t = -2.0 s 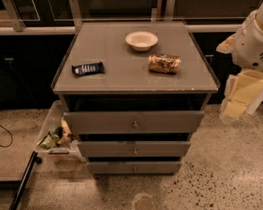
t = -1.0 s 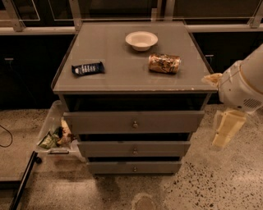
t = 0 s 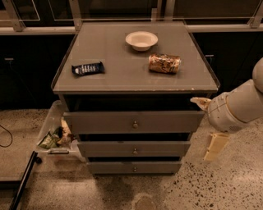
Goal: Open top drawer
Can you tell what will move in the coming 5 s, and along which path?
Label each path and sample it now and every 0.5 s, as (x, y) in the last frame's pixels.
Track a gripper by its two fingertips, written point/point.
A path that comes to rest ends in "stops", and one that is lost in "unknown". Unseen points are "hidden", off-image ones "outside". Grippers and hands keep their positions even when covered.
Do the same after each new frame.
robot gripper with yellow fingers: (191, 100)/(208, 160) (188, 103)/(203, 160) (185, 106)/(199, 159) (182, 107)/(193, 158) (178, 104)/(187, 154) (173, 101)/(181, 150) (168, 100)/(176, 146) (167, 101)/(173, 146) (164, 102)/(171, 146) (163, 104)/(168, 142) (163, 108)/(164, 134)

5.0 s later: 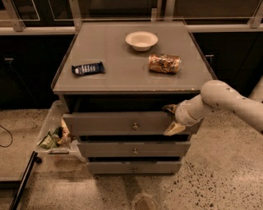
gray wooden drawer with knob: (134, 114) (134, 117) (134, 117) (134, 118) (134, 119) (134, 123) (134, 126) (134, 126) (134, 127) (135, 131) (135, 137)
robot gripper with yellow fingers: (163, 108)/(164, 134) (163, 114)/(164, 131) (163, 115)/(164, 130) (164, 115)/(167, 141) (169, 115)/(171, 152) (170, 124)/(171, 144) (171, 129)/(171, 144) (170, 130)/(171, 145) (170, 132)/(171, 152) (171, 138)/(173, 160) (175, 149)/(176, 166)

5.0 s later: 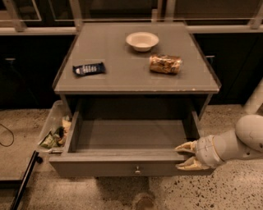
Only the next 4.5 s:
gray wooden drawer with knob: (135, 137) (135, 137) (135, 137) (135, 139) (135, 143) stops
robot gripper with yellow fingers: (175, 149)/(176, 166) (174, 148)/(178, 172) (174, 142)/(186, 188) (176, 152)/(181, 184) (178, 160)/(179, 178) (178, 160)/(186, 191) (178, 149)/(198, 203) (177, 135)/(195, 195) (177, 116)/(196, 177) (177, 103)/(196, 165)

